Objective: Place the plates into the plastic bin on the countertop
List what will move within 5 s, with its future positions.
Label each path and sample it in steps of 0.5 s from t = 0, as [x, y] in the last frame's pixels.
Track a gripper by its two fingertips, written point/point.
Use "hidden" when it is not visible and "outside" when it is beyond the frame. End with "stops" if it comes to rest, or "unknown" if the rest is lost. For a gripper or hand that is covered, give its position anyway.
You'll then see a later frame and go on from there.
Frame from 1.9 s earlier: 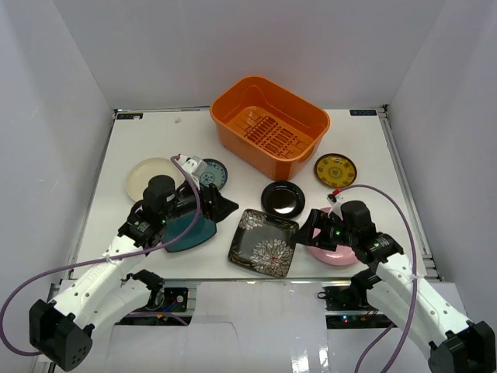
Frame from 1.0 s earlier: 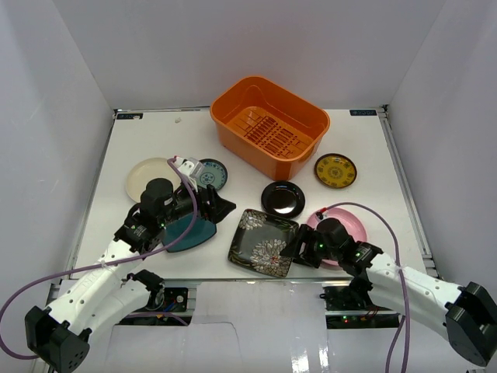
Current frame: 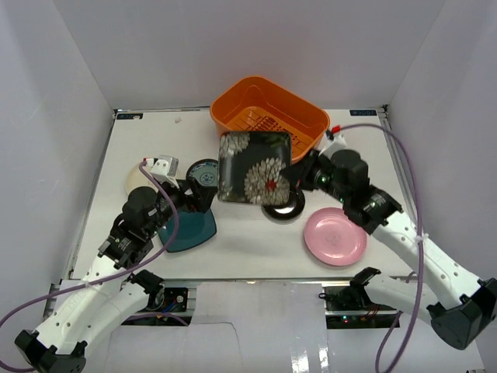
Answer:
black floral square plate: [255, 168] [266, 135] [264, 131] stops
teal square plate: [187, 224] [187, 224] [187, 224] [187, 224] [187, 224] [188, 224] [198, 217] [234, 135] [273, 119] [268, 129] [267, 133]
robot's left gripper: [194, 181]/[217, 187] [192, 182]/[216, 188] [193, 182]/[216, 188] [193, 182]/[216, 188] [173, 179]/[199, 179] [171, 178]/[197, 178] [170, 178]/[195, 178] [162, 178]/[188, 174] [170, 180]/[195, 175] [186, 193]/[207, 182] [158, 215]/[171, 196]
robot's right gripper: [282, 170]/[283, 170] [288, 117]/[288, 118] [277, 133]/[286, 139] [266, 113]/[286, 119] [215, 213]/[228, 210] [207, 221]/[213, 223] [221, 229]/[221, 229] [254, 143]/[254, 143] [290, 126]/[290, 126] [276, 129]/[289, 137] [273, 122]/[294, 130]

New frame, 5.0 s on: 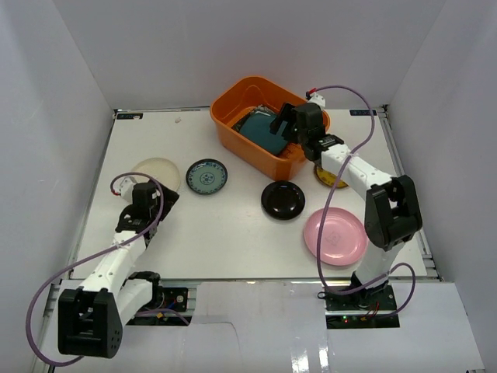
cream round plate: [153, 181] [153, 181] [153, 181] [170, 163] [217, 115] [261, 92] [274, 115] [267, 130] [267, 130] hidden hidden
pink round plate: [335, 236] [335, 236] [335, 236] [336, 235] [337, 233] [338, 230] [329, 189] [304, 112] [273, 99] [265, 130] [266, 130]
robot's left gripper: [161, 212]/[175, 193] [147, 221]/[155, 200] [140, 212]/[148, 199] [140, 197]/[140, 197] [158, 142]/[158, 142] [242, 94]/[242, 94] [244, 115]/[251, 114] [228, 101]/[247, 97] [170, 185]/[189, 174] [181, 198]/[196, 185] [189, 194]/[197, 187]
robot's right gripper: [273, 124]/[293, 132] [276, 166]/[292, 165] [296, 220]/[316, 218] [299, 238]/[321, 234] [310, 236]/[311, 236] [310, 232]/[311, 231] [310, 202]/[310, 202] [282, 129]/[282, 129] [250, 109]/[250, 109] [252, 125]/[262, 117] [358, 160]/[369, 165]

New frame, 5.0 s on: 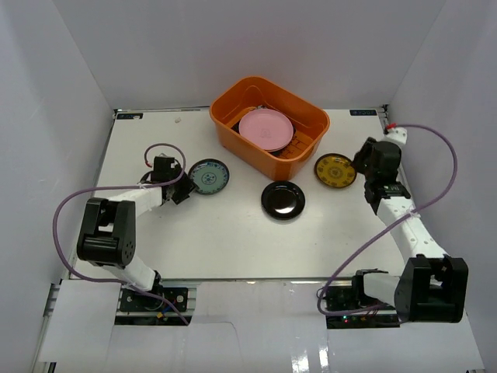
blue patterned small plate: [208, 176] [205, 164] [228, 129] [258, 110] [265, 123] hidden hidden hidden hidden hidden hidden
yellow patterned small plate: [335, 171] [335, 171] [338, 168] [345, 139] [312, 110] [273, 118] [265, 128] stops
black round small plate: [283, 200] [283, 200] [283, 200] [283, 200] [283, 200] [283, 200] [280, 211] [258, 250] [222, 285] [214, 298] [214, 297]
robot's left gripper: [188, 195]/[197, 187] [192, 183]/[192, 183] [197, 127]/[197, 127] [243, 108]/[243, 108] [237, 107]/[252, 102] [225, 190]/[240, 187] [260, 213]/[272, 212] [253, 212]/[253, 212] [236, 206]/[236, 206] [214, 170]/[228, 171] [191, 170]/[207, 171]
robot's right gripper: [356, 153]/[365, 157] [359, 181]/[366, 189] [354, 177]/[354, 178] [379, 145]/[379, 145] [334, 110]/[334, 110] [288, 113]/[295, 117] [304, 132]/[314, 133] [306, 172]/[316, 173] [272, 237]/[286, 232] [235, 272]/[244, 269] [221, 287]/[222, 287]

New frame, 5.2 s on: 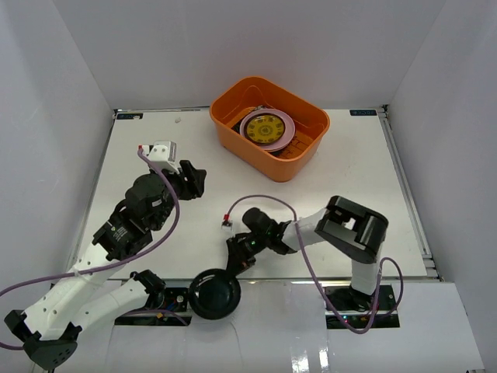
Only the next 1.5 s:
black round small plate: [214, 294] [239, 124] [272, 123] [262, 127]
robot's left gripper: [187, 169]/[205, 170] [184, 173]/[212, 175] [189, 176]/[216, 180] [189, 175]/[216, 179]
robot's right gripper: [224, 277]/[224, 277] [259, 112]/[259, 112] [284, 116]/[293, 120] [292, 105]/[313, 110]

